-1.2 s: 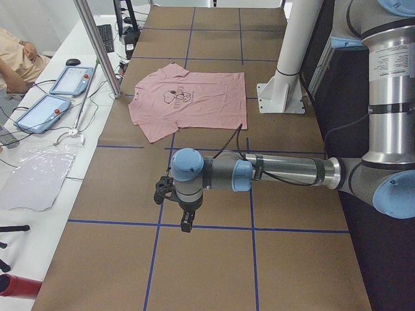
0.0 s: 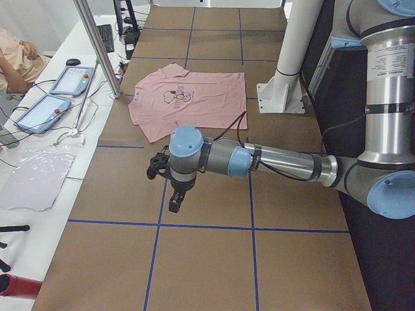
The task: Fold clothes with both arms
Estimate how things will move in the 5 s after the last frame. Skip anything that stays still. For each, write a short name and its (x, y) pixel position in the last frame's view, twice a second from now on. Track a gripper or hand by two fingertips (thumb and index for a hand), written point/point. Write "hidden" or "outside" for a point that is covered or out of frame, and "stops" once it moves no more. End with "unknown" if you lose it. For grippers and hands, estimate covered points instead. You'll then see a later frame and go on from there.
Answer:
left gripper: (173, 213)/(174, 210) (161, 187)/(161, 185) (149, 162)/(148, 159) (136, 137)/(134, 134) (136, 135)/(134, 132) stops
right gripper: outside outside outside (170, 29)/(171, 27) (170, 41)/(171, 39) (170, 53)/(171, 51) (171, 61)/(171, 59) (171, 64)/(172, 62) (171, 64)/(172, 63) (170, 65)/(171, 64) (167, 67)/(168, 66)
person's hand: (34, 53)/(31, 60) (32, 52)/(32, 58) (31, 51)/(33, 56) (30, 50)/(34, 54) (29, 48)/(33, 52) (28, 45)/(32, 49) (27, 44)/(31, 47) stops

